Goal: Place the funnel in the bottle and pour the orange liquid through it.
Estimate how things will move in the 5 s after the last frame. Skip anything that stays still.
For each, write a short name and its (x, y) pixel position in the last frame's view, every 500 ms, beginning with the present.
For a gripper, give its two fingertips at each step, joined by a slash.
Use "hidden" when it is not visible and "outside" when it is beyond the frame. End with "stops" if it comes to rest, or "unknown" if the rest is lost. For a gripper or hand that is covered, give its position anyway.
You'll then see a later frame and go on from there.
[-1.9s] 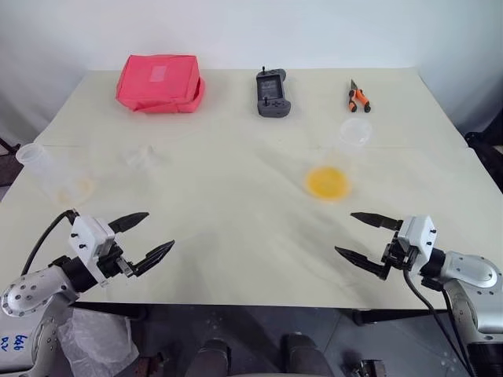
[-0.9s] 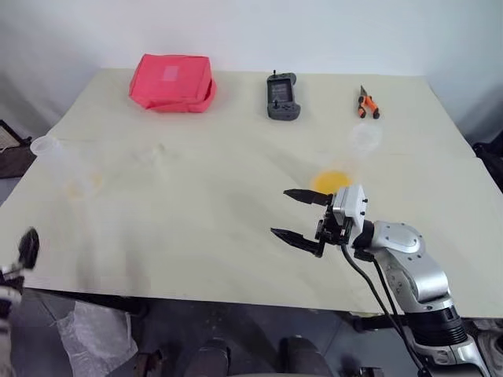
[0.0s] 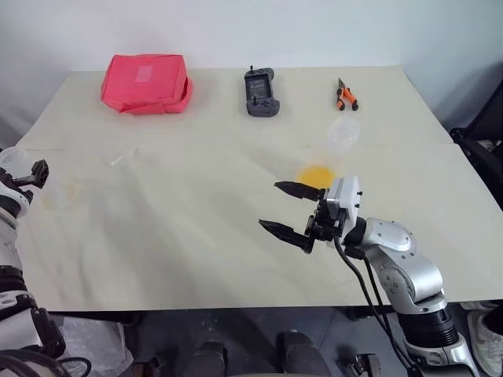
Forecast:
small clear conical bottle: (41, 181) (42, 180) (155, 184) (256, 210) (257, 201) (255, 193) (267, 194) (266, 194) (255, 193) stops
clear funnel: (127, 158) (127, 158) (140, 157) (134, 160) (137, 159) (134, 159) (151, 156) (150, 156) (135, 158) stops
large clear conical flask: (325, 160) (326, 160) (335, 163) (329, 160) (333, 161) (331, 160) (344, 165) (343, 165) (332, 160) stops
left gripper: (0, 163)/(44, 160) (0, 152)/(42, 156) (155, 159)/(173, 175) (264, 183)/(273, 204) (257, 167)/(269, 197) (219, 170)/(234, 201) (112, 200)/(144, 209) (118, 179)/(152, 181) (137, 155)/(178, 156) (130, 152)/(163, 151) (139, 157)/(149, 157)
right gripper: (274, 184)/(259, 221) (276, 185)/(259, 220) (323, 206)/(306, 240) (342, 204)/(320, 236) (342, 208)/(322, 241) (340, 208)/(321, 243) (326, 194)/(309, 229) (321, 187)/(304, 222) (321, 182)/(302, 217) (323, 182)/(303, 215) (329, 185)/(307, 217)

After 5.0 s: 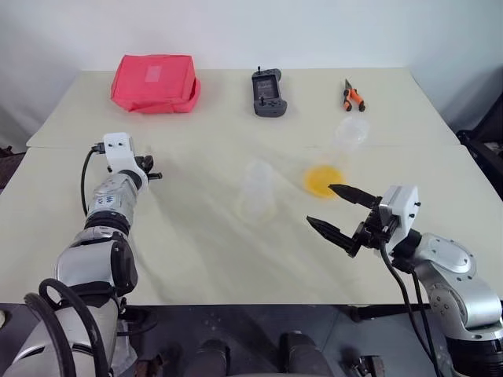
clear funnel: (138, 158) (171, 140) (204, 123) (239, 143) (244, 145) (249, 146) (252, 155) (252, 160) (256, 165) (253, 164) (250, 164)
large clear conical flask: (333, 161) (332, 161) (331, 161) (331, 161) (331, 161) (331, 161) (330, 161) (328, 160) (330, 160) (327, 159) (320, 158)
left gripper: (139, 157)/(149, 157) (166, 146)/(173, 148) (193, 135)/(196, 139) (219, 143)/(221, 148) (223, 144)/(224, 149) (227, 144)/(227, 150) (216, 155)/(221, 166) (189, 162)/(203, 182) (178, 165)/(197, 192) (186, 168)/(206, 195) (191, 173)/(211, 200)
right gripper: (329, 185)/(307, 217) (344, 189)/(319, 217) (360, 192)/(332, 217) (360, 194)/(330, 219) (356, 194)/(326, 219) (353, 194)/(322, 219) (359, 183)/(327, 205) (373, 165)/(339, 181) (374, 140)/(338, 151) (355, 134)/(319, 143) (335, 127)/(307, 136)

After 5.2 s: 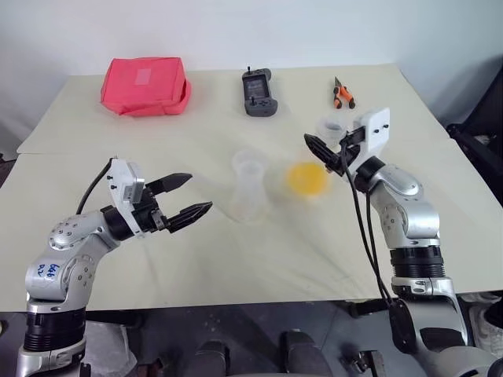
large clear conical flask: (315, 158) (286, 132) (296, 111) (293, 104) (293, 99) (295, 93) (296, 90) (298, 85) (296, 81) (294, 81) (291, 80)
left gripper: (193, 175)/(212, 203) (199, 181)/(219, 208) (204, 179)/(223, 207) (209, 178)/(228, 205) (212, 178)/(232, 205) (214, 177)/(234, 205) (215, 178)/(235, 205) (217, 178)/(237, 205) stops
right gripper: (326, 124)/(304, 134) (279, 102)/(264, 134) (266, 99)/(262, 132) (258, 104)/(258, 135) (256, 107)/(258, 136) (255, 105)/(259, 134) (255, 104)/(259, 133) (254, 102)/(259, 130) (251, 99)/(258, 127) (251, 99)/(256, 127) (248, 99)/(253, 127)

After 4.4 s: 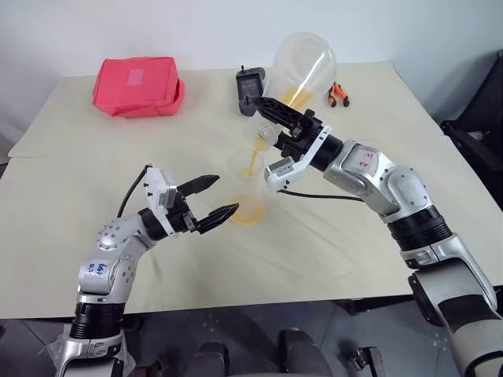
large clear conical flask: (295, 81) (292, 80) (289, 79) (286, 78) (284, 74) (281, 76) (280, 79) (327, 86) (345, 117) (351, 141) (358, 166)
left gripper: (220, 177)/(240, 204) (220, 176)/(239, 204) (219, 176)/(239, 203) (219, 175)/(239, 203) (221, 176)/(240, 203) (221, 176)/(240, 203) (221, 176)/(240, 203) (220, 176)/(240, 203) (212, 176)/(231, 204) (201, 175)/(221, 205) (191, 175)/(211, 206)
right gripper: (251, 99)/(257, 127) (248, 99)/(254, 127) (245, 99)/(250, 126) (243, 99)/(248, 126) (241, 97)/(246, 124) (237, 101)/(243, 127) (237, 102)/(243, 128) (340, 39)/(303, 67) (365, 60)/(333, 81) (380, 60)/(349, 87) (396, 60)/(365, 93)

